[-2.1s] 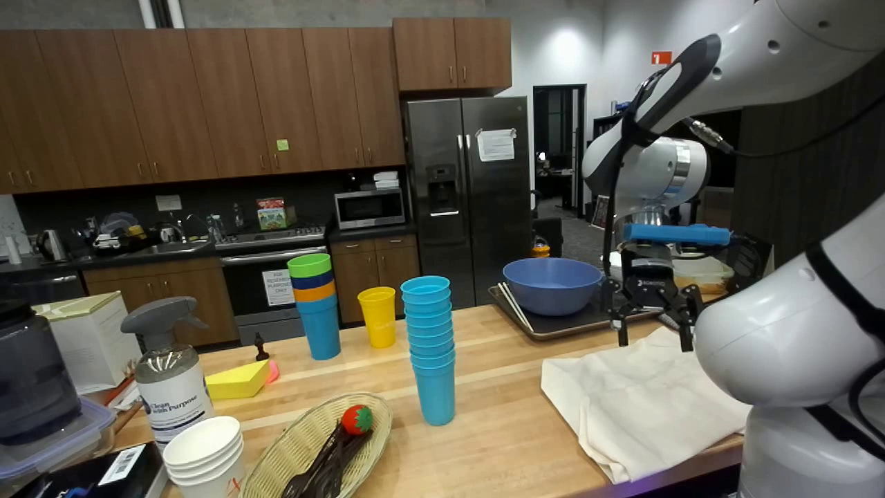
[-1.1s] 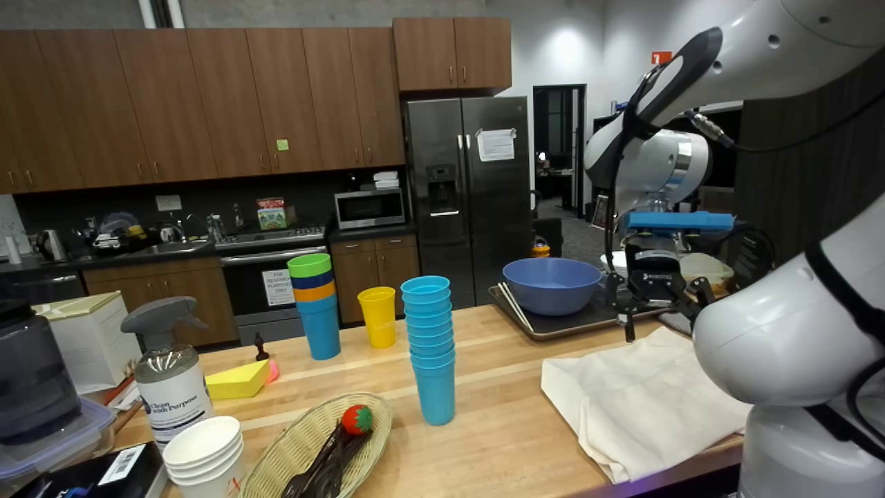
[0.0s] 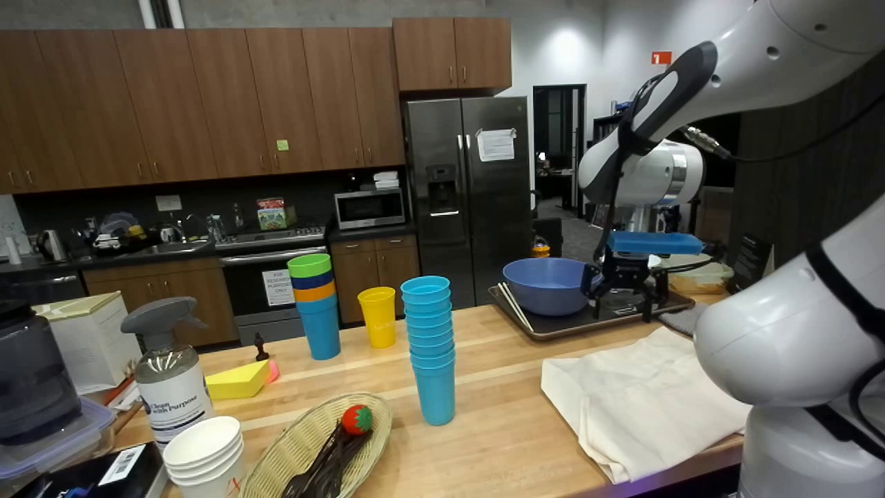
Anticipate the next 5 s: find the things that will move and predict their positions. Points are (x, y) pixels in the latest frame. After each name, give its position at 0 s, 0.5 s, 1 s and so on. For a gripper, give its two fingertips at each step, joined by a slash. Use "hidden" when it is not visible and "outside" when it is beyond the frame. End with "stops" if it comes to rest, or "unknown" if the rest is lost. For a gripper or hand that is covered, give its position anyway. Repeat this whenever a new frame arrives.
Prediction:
gripper: (644, 323)/(597, 321) (644, 323)/(597, 321) (642, 324)/(596, 321) (627, 328)/(583, 320) (622, 321)/(579, 314) (617, 316)/(576, 309) (616, 319)/(575, 312) (616, 325)/(580, 321) (624, 331)/(597, 330) (638, 329)/(621, 332) (645, 326)/(624, 328)

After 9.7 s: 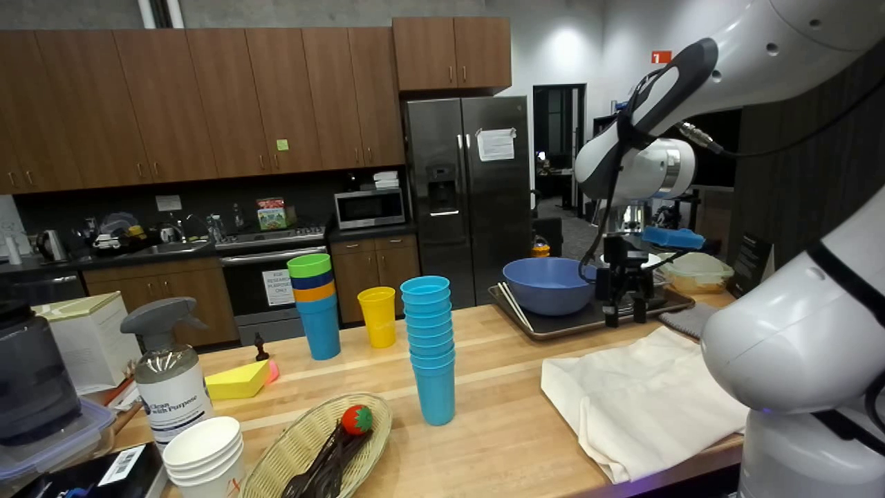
gripper: (639, 325)/(613, 330) (635, 325)/(609, 328) (637, 325)/(607, 329) (639, 329)/(608, 333) (633, 332)/(602, 336) (632, 346)/(599, 351) (637, 343)/(607, 352) (644, 339)/(616, 349) (643, 340)/(616, 350) (636, 333)/(614, 346) (615, 296)/(595, 316)

